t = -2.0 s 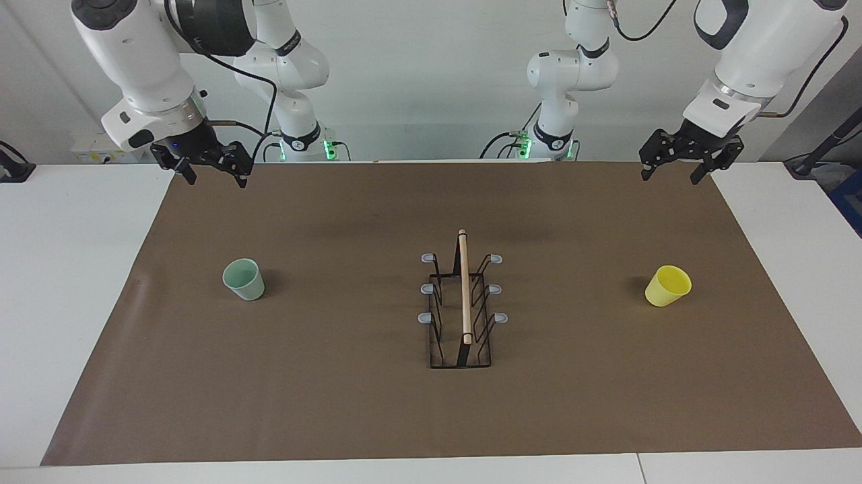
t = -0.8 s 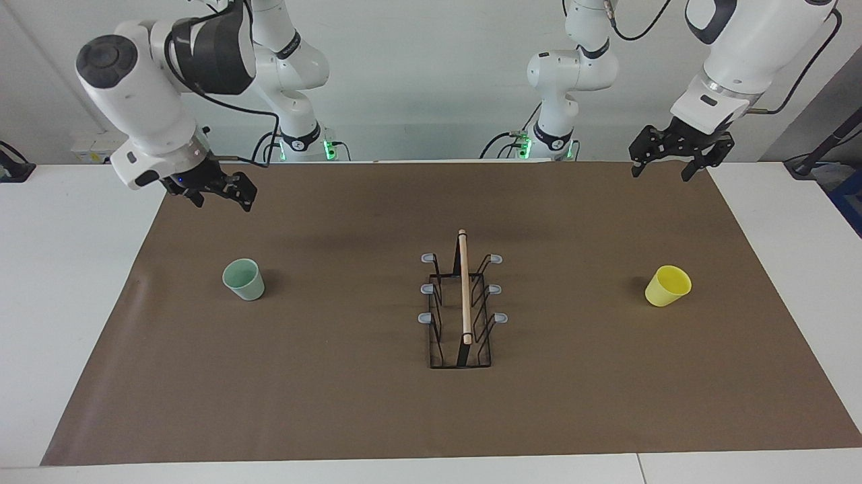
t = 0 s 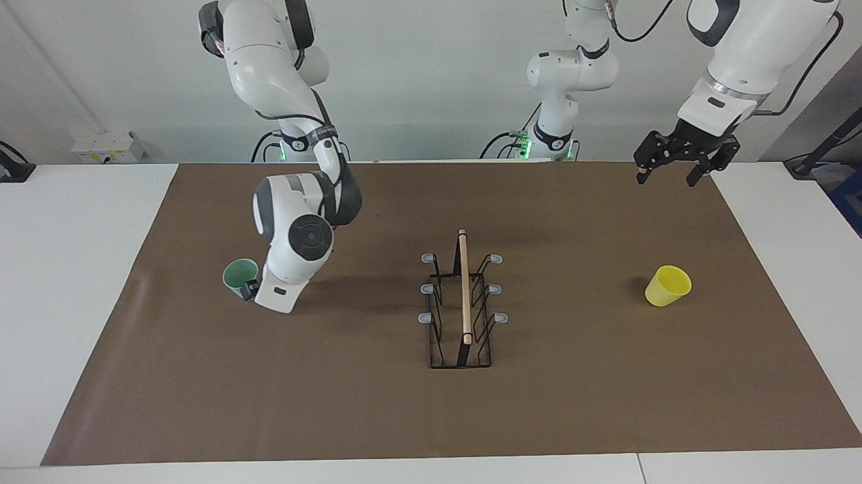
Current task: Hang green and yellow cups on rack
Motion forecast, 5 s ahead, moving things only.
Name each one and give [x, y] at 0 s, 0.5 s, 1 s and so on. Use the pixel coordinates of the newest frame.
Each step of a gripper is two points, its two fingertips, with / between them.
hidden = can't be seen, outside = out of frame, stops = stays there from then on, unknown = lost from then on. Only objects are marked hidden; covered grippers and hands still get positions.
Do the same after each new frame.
green cup: [244, 280] [244, 280] [244, 280] [243, 279] [241, 278] [243, 276] [245, 275] [263, 261] [281, 253] [298, 250] [313, 249]
robot's left gripper: [644, 180]/[690, 182] [683, 213]/[728, 210] [724, 263]/[764, 254] [735, 287]/[758, 266] [730, 308]/[726, 277] [735, 318]/[716, 287] [721, 305]/[695, 276] [714, 301]/[684, 274] [698, 301]/[668, 275] [681, 303]/[651, 278] [676, 309]/[645, 284]
robot's right gripper: [254, 294]/[291, 280] [254, 297]/[270, 267] [259, 296]/[264, 265] [249, 300]/[251, 269] [245, 298]/[246, 267] [238, 295]/[239, 273] [240, 294]/[243, 273] [264, 278]/[272, 257] [281, 271]/[292, 250] [288, 272]/[304, 252] [301, 263]/[322, 243]

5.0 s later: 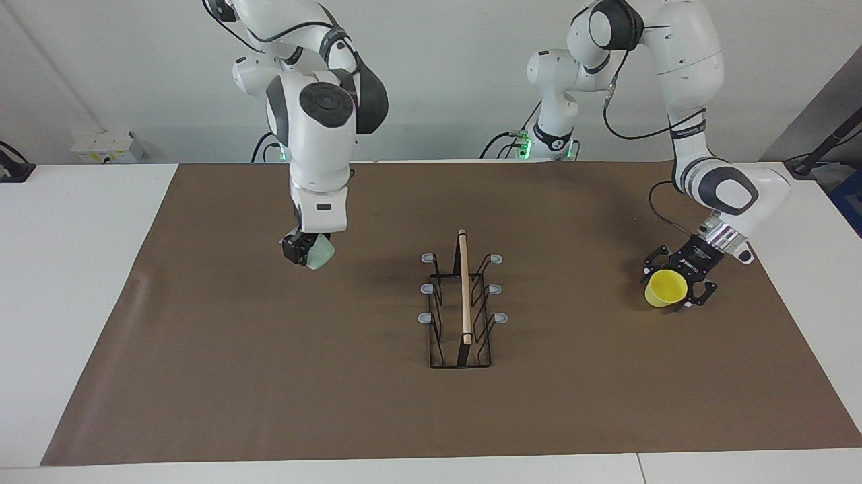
green cup: [312, 249] [326, 225] [352, 216] [357, 205] [367, 199] [388, 202] [411, 232] [425, 234] [433, 240] [434, 248] [432, 256]
yellow cup: [665, 288] [661, 289] [661, 292] [685, 291] [706, 292] [715, 292] [724, 296] [719, 296] [695, 294] [656, 293] [623, 291]
robot's left gripper: [676, 309]/[645, 284] [670, 313]/[640, 289] [669, 314]/[646, 297] [695, 315]/[669, 298] [728, 318]/[699, 302] [738, 317]/[711, 301] [746, 319]/[719, 303] [738, 322]/[716, 304] [704, 321]/[694, 303] [666, 320]/[666, 302] [621, 318]/[632, 301]
robot's right gripper: [301, 264]/[322, 244] [319, 242]/[344, 220] [353, 222]/[378, 195] [362, 227]/[385, 196] [363, 221]/[384, 190] [399, 235]/[419, 207] [414, 252]/[433, 227] [427, 248]/[445, 224] [435, 256]/[451, 232] [436, 260]/[452, 238] [430, 271]/[446, 249]

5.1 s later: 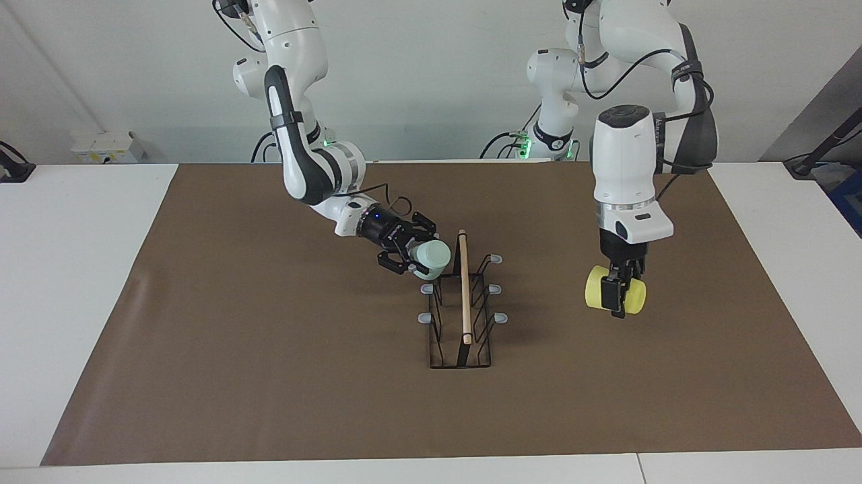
yellow cup: [616, 290] [551, 264] [534, 256] [514, 249] [503, 249] [495, 255] [489, 267] stops
robot's left gripper: [605, 313]/[619, 298] [551, 287]/[568, 273] [528, 273]/[544, 259] [514, 269]/[531, 255] [505, 270]/[522, 257] [497, 276]/[514, 264] [488, 277]/[512, 260] [496, 276]/[521, 257] [517, 284]/[553, 265] [552, 272]/[595, 262] [607, 230]/[653, 233]
robot's right gripper: [428, 273]/[445, 252] [418, 278]/[442, 249] [393, 268]/[423, 240] [350, 273]/[382, 248] [289, 279]/[320, 254] [258, 274]/[282, 244] [227, 268]/[254, 237] [213, 264]/[250, 236] [214, 235]/[261, 218] [196, 194]/[250, 185] [197, 165]/[250, 161]

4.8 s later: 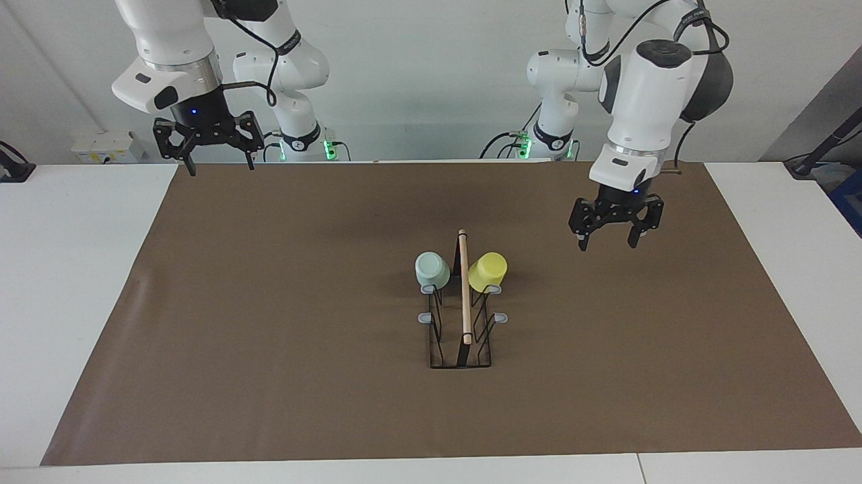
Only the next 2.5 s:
robot's left gripper: [584, 249]/[629, 246] [628, 208]/[676, 214] [661, 178]/[712, 185] [648, 179]/[697, 185] [641, 179]/[688, 184] [634, 176]/[681, 182]
robot's right gripper: [195, 173]/[249, 168] [196, 164]/[247, 161] [196, 169]/[246, 166] [182, 166]/[231, 167] [186, 166]/[234, 168] [192, 167]/[240, 168]

